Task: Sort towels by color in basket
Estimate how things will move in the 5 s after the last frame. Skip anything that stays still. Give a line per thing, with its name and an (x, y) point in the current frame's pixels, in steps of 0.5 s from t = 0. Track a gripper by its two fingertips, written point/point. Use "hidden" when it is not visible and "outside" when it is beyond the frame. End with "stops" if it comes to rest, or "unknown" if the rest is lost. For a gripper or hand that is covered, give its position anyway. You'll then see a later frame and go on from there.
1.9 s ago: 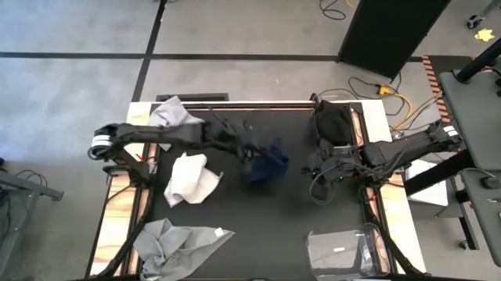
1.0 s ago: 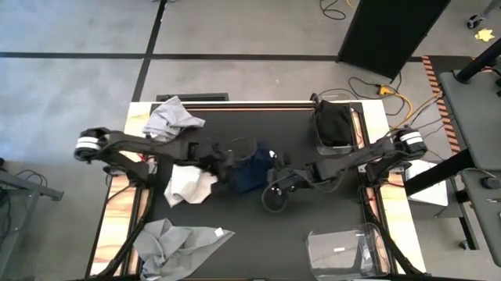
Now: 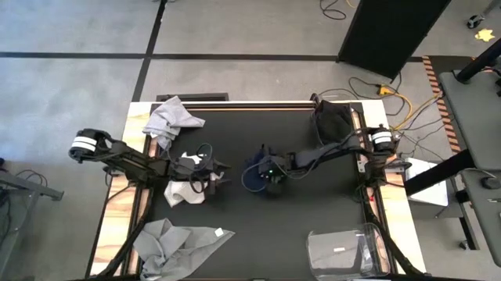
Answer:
navy blue towel: (259, 169) (313, 112) (338, 121) (337, 130) (337, 130) (337, 130) (335, 130) (332, 130) stops
left gripper: (232, 167)/(232, 180) (231, 166)/(231, 180) (230, 167)/(230, 180) (229, 168)/(230, 181) (226, 167)/(228, 180) (220, 164)/(223, 177) (219, 164)/(221, 177) (219, 167)/(220, 180) stops
right gripper: (260, 162)/(262, 158) (312, 115)/(315, 112) (333, 118)/(336, 115) (332, 128)/(336, 126) (329, 128)/(337, 125) (324, 122)/(334, 117) (320, 118)/(328, 112) (317, 120)/(322, 116) (317, 118)/(321, 115) (319, 114)/(323, 111) (323, 127)/(328, 124)

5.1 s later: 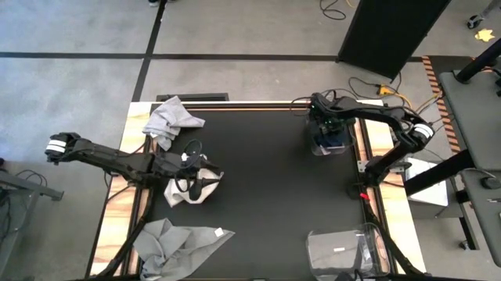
white towel: (191, 180) (191, 180) (191, 179) (208, 179) (238, 177) (244, 174) (242, 174) (241, 175) (248, 178) (289, 196) (331, 214)
left gripper: (219, 169)/(219, 181) (203, 167)/(205, 181) (201, 173)/(202, 181) (214, 176)/(213, 180) (239, 174)/(238, 179) (240, 168)/(240, 179) (231, 165)/(231, 181) (226, 165)/(226, 181) (221, 165)/(221, 180) stops
right gripper: (324, 130)/(329, 126) (315, 119)/(324, 112) (312, 129)/(319, 117) (305, 139)/(309, 124) (288, 152)/(290, 137) (266, 169)/(268, 154) (252, 178)/(253, 165) (244, 178)/(245, 170) (245, 182)/(245, 177) (283, 197)/(283, 192) (322, 212)/(320, 208)

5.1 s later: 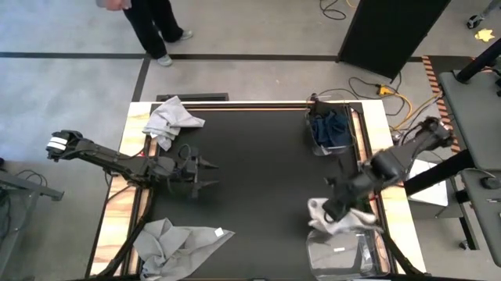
white towel: (339, 218) (342, 244) (342, 250) stops
small gray towel: (170, 122) (170, 122) (170, 122) (170, 122) (170, 122) (170, 122) (170, 122) (170, 122) (197, 141) (232, 163) (266, 186)
left gripper: (219, 167)/(219, 182) (220, 168)/(220, 183) (220, 169)/(220, 183) (220, 170)/(220, 184) (221, 170)/(220, 185) (215, 157)/(212, 174) (199, 139)/(195, 151) (182, 122)/(179, 127) (202, 136)/(199, 140) (230, 157)/(228, 162) (259, 179)/(258, 183)
right gripper: (330, 215)/(328, 211) (328, 242)/(325, 238) (329, 249)/(325, 244) (330, 251)/(325, 245) (332, 254)/(326, 245) (333, 250)/(326, 238) (320, 230)/(314, 215) (307, 210)/(301, 191) (299, 203)/(296, 185) (293, 199)/(291, 183) (287, 195)/(287, 180)

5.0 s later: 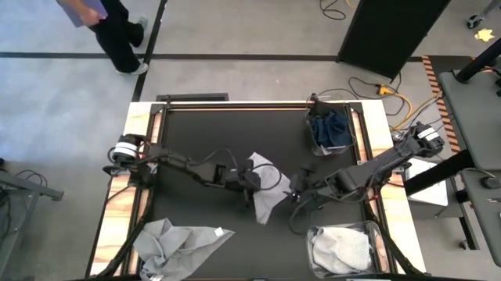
small gray towel: (266, 186) (263, 185) (261, 185) (264, 183) (277, 219) (343, 224) (340, 239) (339, 248) stops
left gripper: (259, 179)/(258, 183) (246, 181)/(244, 190) (233, 183)/(230, 197) (224, 183)/(223, 195) (220, 187)/(222, 200) (222, 189)/(223, 202) (223, 191)/(225, 203) (225, 192)/(225, 203) (225, 192)/(225, 203) (224, 193)/(224, 204) (222, 194)/(220, 207)
right gripper: (287, 195)/(287, 180) (270, 190)/(272, 174) (253, 186)/(257, 169) (257, 180)/(258, 176) (287, 214)/(287, 209) (344, 219)/(342, 215) (337, 240)/(334, 236) (334, 254)/(328, 249) (336, 251)/(328, 244) (339, 242)/(331, 232) (340, 237)/(333, 226)

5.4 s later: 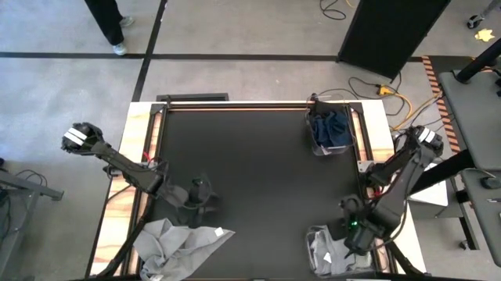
large gray towel: (177, 247) (177, 247) (177, 247) (197, 240) (222, 224) (257, 185) (250, 183) (248, 183) (257, 202) (268, 225) (336, 231)
left gripper: (220, 196)/(217, 210) (200, 218)/(195, 233) (173, 247)/(160, 253) (191, 234)/(183, 239) (214, 213)/(211, 217) (246, 171)/(245, 178) (227, 171)/(227, 185) (221, 180)/(218, 192) (218, 177)/(216, 190) (216, 172)/(216, 185) (214, 171)/(216, 184)
right gripper: (341, 233)/(334, 222) (315, 205)/(317, 190) (298, 214)/(301, 196) (288, 220)/(289, 200) (278, 224)/(277, 202) (269, 215)/(267, 192) (258, 198)/(263, 175) (254, 188)/(256, 178) (269, 200)/(269, 194) (288, 218)/(287, 213) (347, 228)/(345, 224)

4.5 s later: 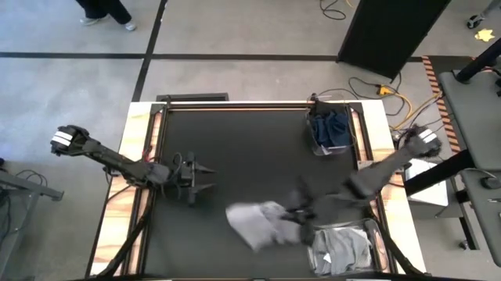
large gray towel: (268, 225) (336, 231) (341, 233) (342, 239) (342, 246) (342, 249) (342, 248) (341, 249) stops
right gripper: (288, 218)/(287, 213) (347, 228)/(345, 224) (333, 247)/(328, 242) (337, 250)/(328, 244) (327, 240)/(322, 228) (319, 229)/(317, 219) (320, 228)/(318, 222) (336, 230)/(333, 226) (336, 240)/(333, 236) (334, 249)/(329, 243) (337, 243)/(330, 228)

